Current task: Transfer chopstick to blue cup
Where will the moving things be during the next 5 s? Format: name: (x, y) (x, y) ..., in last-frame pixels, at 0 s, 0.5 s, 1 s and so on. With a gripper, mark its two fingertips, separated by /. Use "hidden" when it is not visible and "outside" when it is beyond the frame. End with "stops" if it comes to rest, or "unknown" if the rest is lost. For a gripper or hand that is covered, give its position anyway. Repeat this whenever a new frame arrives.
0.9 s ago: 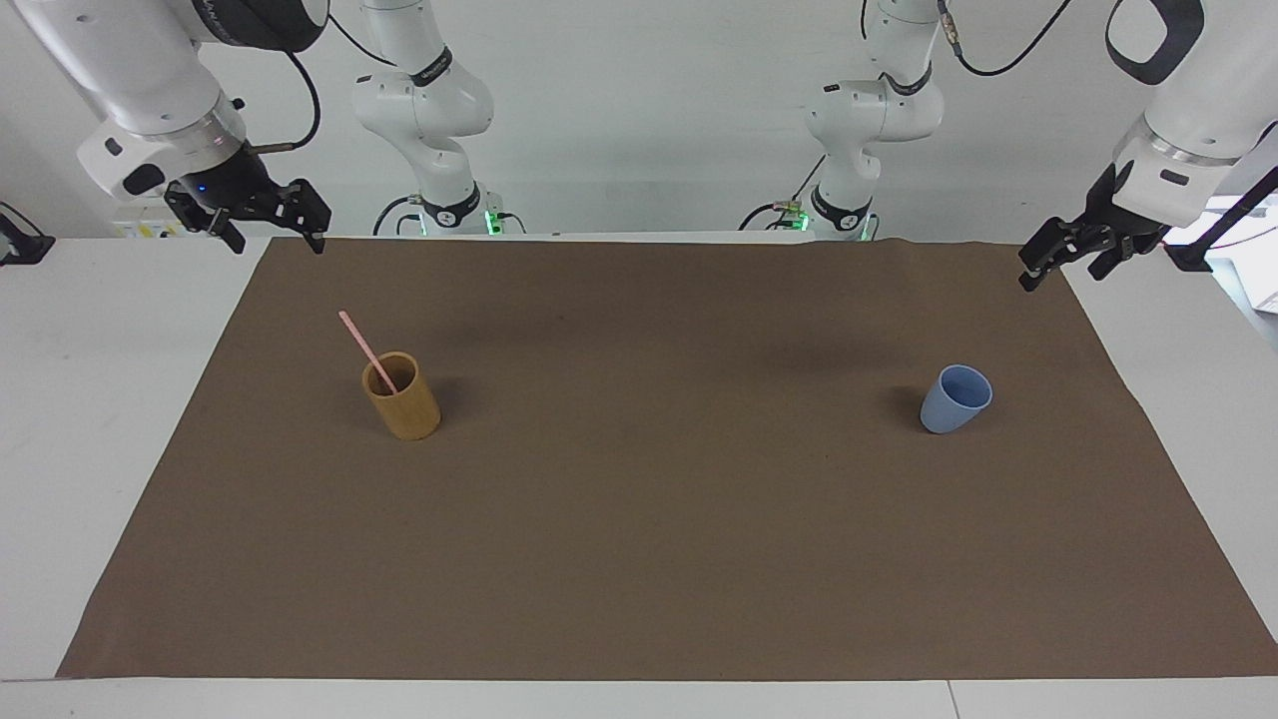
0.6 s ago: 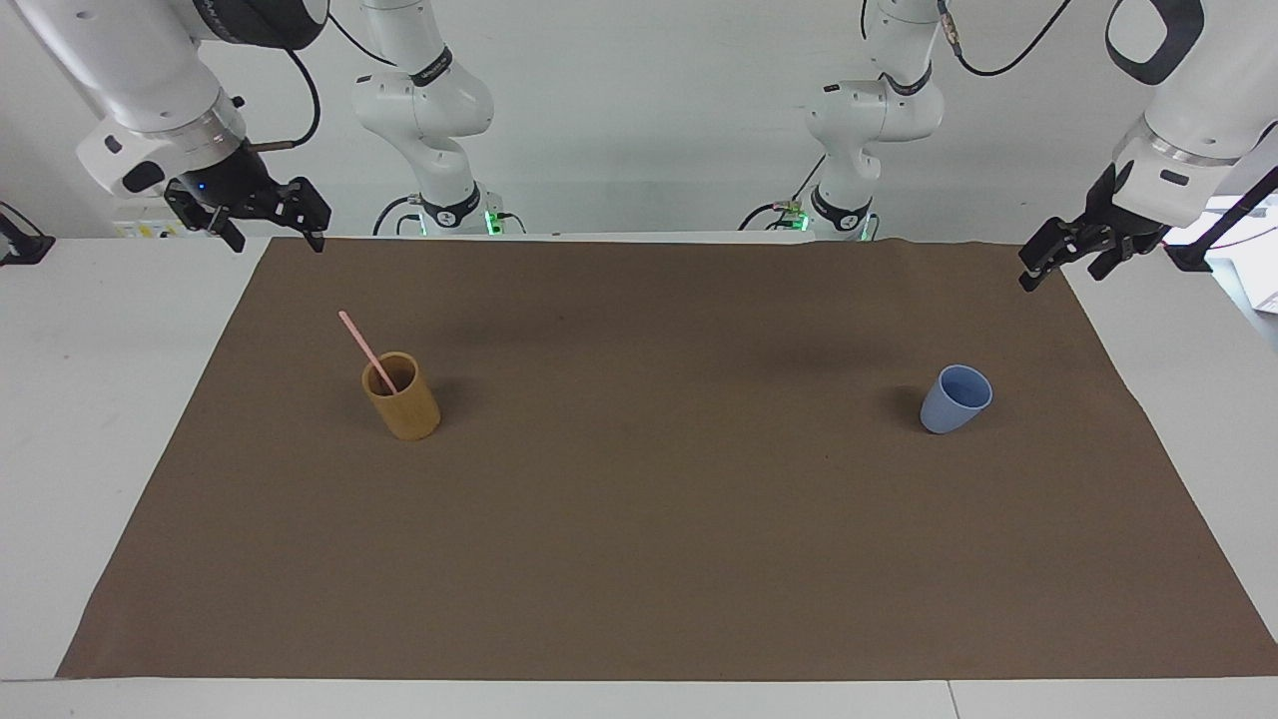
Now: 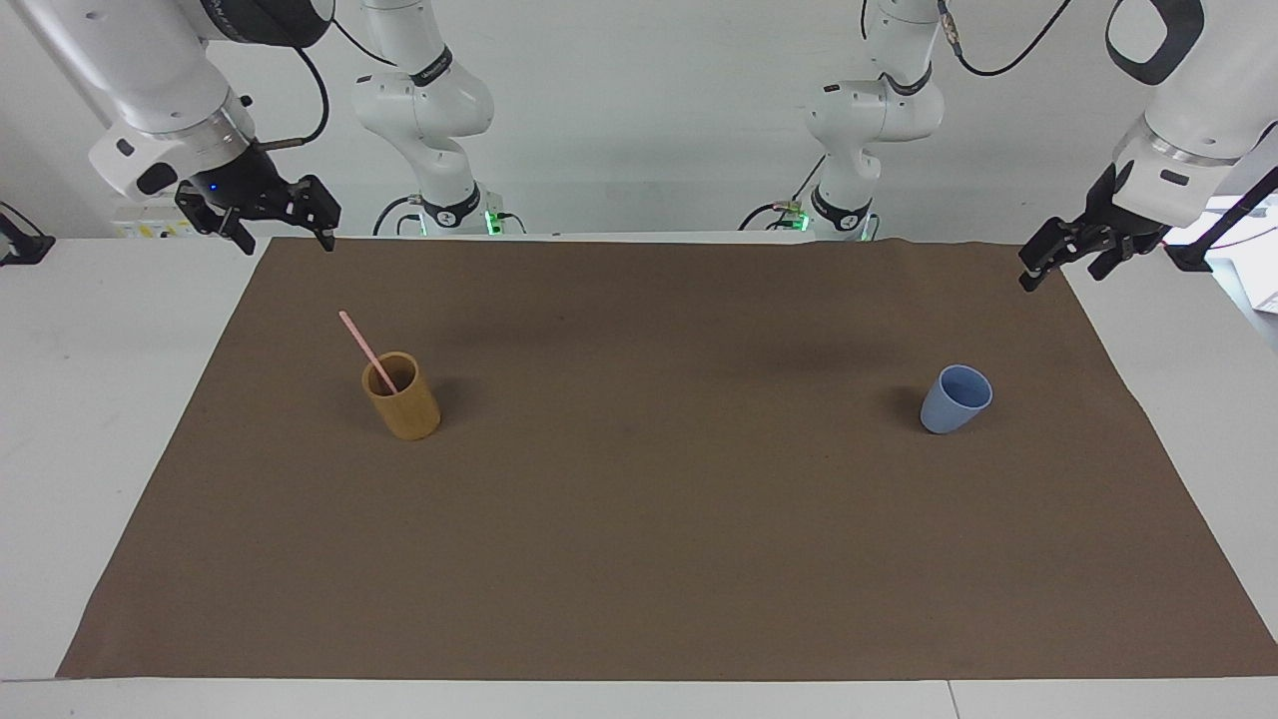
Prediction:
pink chopstick: (379, 369) (379, 369) (379, 369) (379, 369) (380, 369) (371, 343) (350, 283) (364, 276) (418, 277) (561, 272) (688, 281)
blue cup: (955, 399) (955, 399) (955, 399) (955, 399) (955, 399) (948, 401) (832, 395) (729, 386) stops
robot's left gripper: (1032, 284)/(1096, 273) (1032, 284)/(1096, 273) (1032, 284)/(1096, 273) (1037, 286)/(1100, 275) (990, 376)/(1040, 362) (964, 404)/(991, 393) (835, 401)/(837, 401) (736, 388)/(746, 384) (761, 374)/(807, 353) (1013, 316)/(1067, 296) (1031, 307)/(1089, 290)
robot's right gripper: (254, 249)/(328, 246) (271, 288)/(342, 265) (321, 342)/(379, 313) (340, 349)/(387, 325) (358, 342)/(371, 335) (348, 314)/(353, 311) (316, 230)/(322, 227) (349, 237)/(354, 235) (357, 237)/(363, 234) (544, 228)/(550, 226) (678, 238)/(683, 236)

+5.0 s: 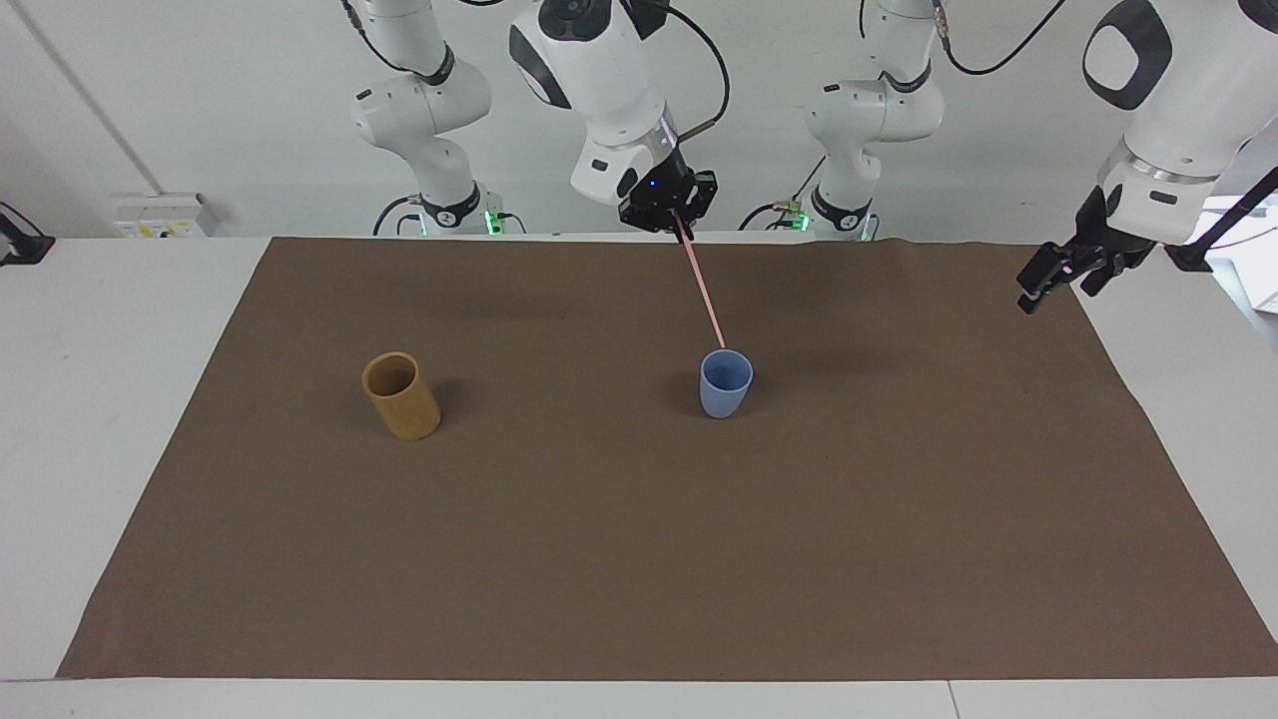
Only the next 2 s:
pink chopstick: (699, 282) (703, 299) (714, 331) (723, 350) (725, 350)
robot's right gripper: (683, 239)/(689, 237) (688, 259)/(694, 258) (676, 276)/(709, 266) (496, 297)/(564, 289) (244, 241)/(323, 241)

